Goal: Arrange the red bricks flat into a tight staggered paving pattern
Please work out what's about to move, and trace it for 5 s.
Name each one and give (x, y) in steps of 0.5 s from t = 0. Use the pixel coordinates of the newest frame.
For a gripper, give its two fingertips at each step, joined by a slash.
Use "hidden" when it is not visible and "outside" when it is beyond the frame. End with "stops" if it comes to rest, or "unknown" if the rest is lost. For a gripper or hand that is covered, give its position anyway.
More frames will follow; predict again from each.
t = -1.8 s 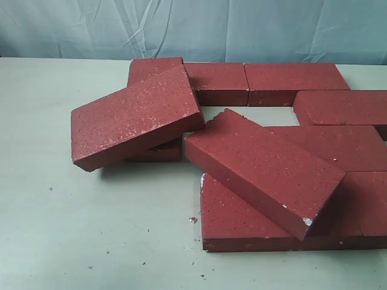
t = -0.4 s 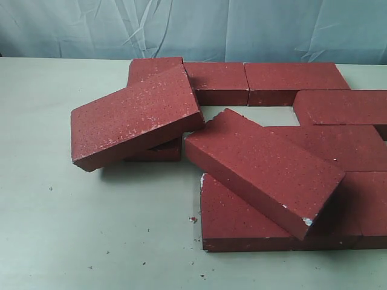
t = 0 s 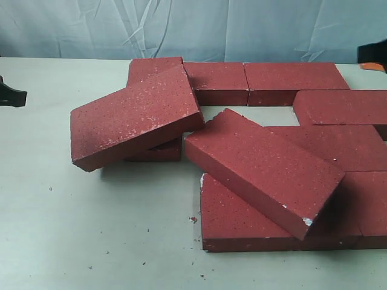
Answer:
red brick: (137, 118) (137, 118) (137, 118) (134, 120) (126, 125) (107, 129) (80, 133) (64, 135) stops
red brick: (155, 108) (155, 108) (155, 108) (155, 108) (147, 111) (131, 119) (117, 128) (108, 134) stops
robot's left gripper: outside/(0, 81) (26, 100)/(26, 100) (26, 127)/(26, 128) (60, 133)/(60, 133) (62, 136)/(62, 136) (31, 125)/(31, 125) outside (5, 93)/(5, 93) (113, 87)/(113, 87) (167, 110)/(168, 110) (182, 125)/(183, 125)
robot's right gripper: (361, 60)/(361, 60) (246, 59)/(246, 59) (217, 58)/(217, 58) (204, 83)/(204, 83) (184, 93)/(184, 93) (156, 98)/(156, 98) (131, 104)/(131, 104) (196, 59)/(196, 59) (261, 78)/(261, 78) (314, 126)/(314, 126) (277, 88)/(277, 88)

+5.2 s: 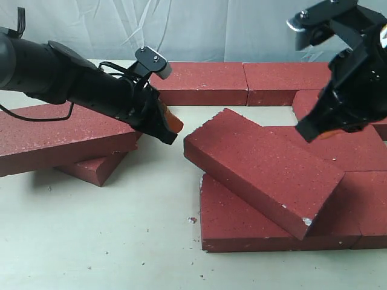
red brick: (64, 135) (64, 135) (64, 135) (64, 135) (64, 135) (49, 116) (45, 121) stops
red brick: (108, 134) (108, 134) (108, 134) (108, 134) (108, 134) (95, 129) (94, 127) stops
red brick: (264, 171) (264, 171) (264, 171) (270, 169) (218, 126) (196, 131) (184, 139) (184, 139) (189, 136) (197, 130) (198, 125)
robot's left gripper: (184, 128)/(184, 128) (186, 132)/(186, 132) (188, 134)/(188, 135) (198, 138)/(198, 138) (152, 123)/(152, 124) (134, 131)/(134, 132) (142, 124)/(142, 124) (116, 156)/(116, 156) (124, 160)/(124, 160) (140, 143)/(140, 144) (142, 134)/(142, 134)
robot's right gripper: (314, 128)/(314, 128) (367, 208)/(367, 208) (351, 235)/(351, 235) (331, 221)/(331, 221) (288, 132)/(288, 132) (257, 134)/(257, 134) (249, 124)/(249, 124) (230, 145)/(230, 145) (222, 149)/(222, 149) (227, 158)/(227, 158) (224, 155)/(224, 155)

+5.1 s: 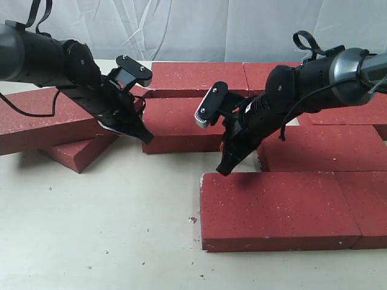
red brick: (46, 119) (46, 119) (46, 119) (48, 129) (48, 130) (48, 130) (48, 130) (48, 130) (49, 129) (54, 132) (54, 132)
red brick: (198, 124) (198, 120) (198, 120) (203, 117) (204, 117) (214, 118) (227, 117) (232, 117) (233, 117) (236, 117) (240, 116)
robot's left gripper: (142, 134)/(142, 134) (141, 128)/(142, 128) (140, 129)/(141, 129) (145, 129)/(145, 129) (147, 128)/(147, 128) (158, 125)/(158, 125) (177, 123)/(177, 123) (160, 118)/(160, 118) (168, 124)/(169, 124) (182, 125)/(182, 125) (186, 126)/(186, 126)
robot's right gripper: (224, 151)/(224, 151) (221, 139)/(221, 139) (220, 131)/(220, 131) (245, 114)/(245, 114) (238, 133)/(238, 133) (236, 126)/(236, 126) (239, 93)/(239, 93) (240, 94)/(240, 94) (258, 84)/(258, 84) (285, 76)/(285, 76) (285, 76)/(285, 76)

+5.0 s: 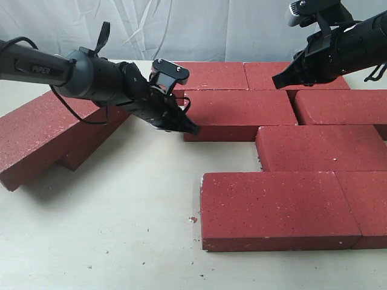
red brick: (240, 116) (253, 114) stops
robot's left gripper: (186, 126)/(186, 126) (200, 123)/(200, 123) (197, 123)/(197, 123) (200, 129)/(200, 129) (179, 104)/(179, 104) (98, 65)/(98, 65) outside outside outside outside outside
robot's right gripper: (285, 76)/(285, 76) (285, 77)/(285, 77) (284, 80)/(284, 80) (283, 83)/(283, 83) (281, 86)/(281, 86) (231, 91)/(231, 91) (199, 81)/(199, 81) (120, 71)/(120, 71) (121, 75)/(121, 75) (115, 88)/(115, 88) (106, 98)/(106, 98)

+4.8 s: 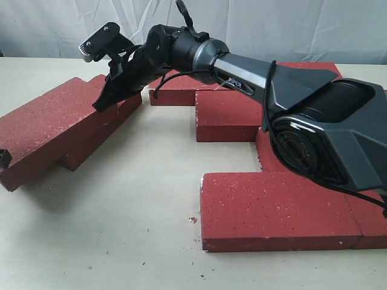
red brick: (54, 132) (51, 134) (48, 97) (90, 97) (137, 110) (162, 122) (155, 126) (141, 129) (133, 134) (133, 144) (135, 156)
red brick: (89, 121) (84, 124) (82, 124) (82, 124) (82, 124) (82, 124) (76, 121) (69, 118) (65, 115) stops
robot's left gripper: outside outside outside (16, 133)/(16, 133) (64, 142)/(65, 142) (102, 147)/(103, 147) (90, 144)/(90, 144) (71, 144)/(71, 144) (61, 154)/(61, 154) (61, 155)/(61, 155) (56, 162)/(56, 162)
robot's right gripper: (109, 92)/(109, 92) (104, 100)/(104, 100) (104, 66)/(104, 66) (156, 68)/(156, 68) (196, 76)/(196, 76) (225, 104)/(225, 104) (202, 117)/(202, 117) (196, 127)/(196, 127) (194, 132)/(194, 132) (200, 143)/(200, 143) (214, 146)/(214, 146)

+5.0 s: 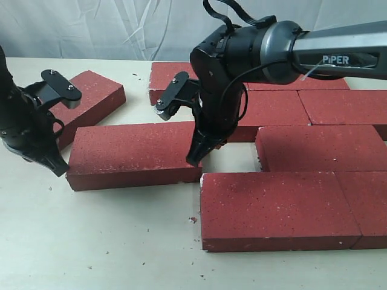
robot's left gripper: (56, 162)/(56, 162) (50, 151)/(50, 151) (65, 155)/(66, 155) (71, 154)/(71, 154) (71, 152)/(71, 152) (70, 157)/(70, 157) (67, 146)/(67, 146) (65, 155)/(65, 156) (68, 158)/(68, 158) (72, 157)/(72, 157) (71, 160)/(71, 160)
robot's right gripper: (214, 146)/(214, 146) (228, 144)/(228, 144) (213, 148)/(213, 148) (206, 148)/(206, 148) (201, 157)/(201, 157) (203, 162)/(203, 162) (213, 169)/(213, 169) (205, 153)/(205, 153) (166, 188)/(166, 188) (183, 191)/(183, 191) (189, 185)/(189, 185)

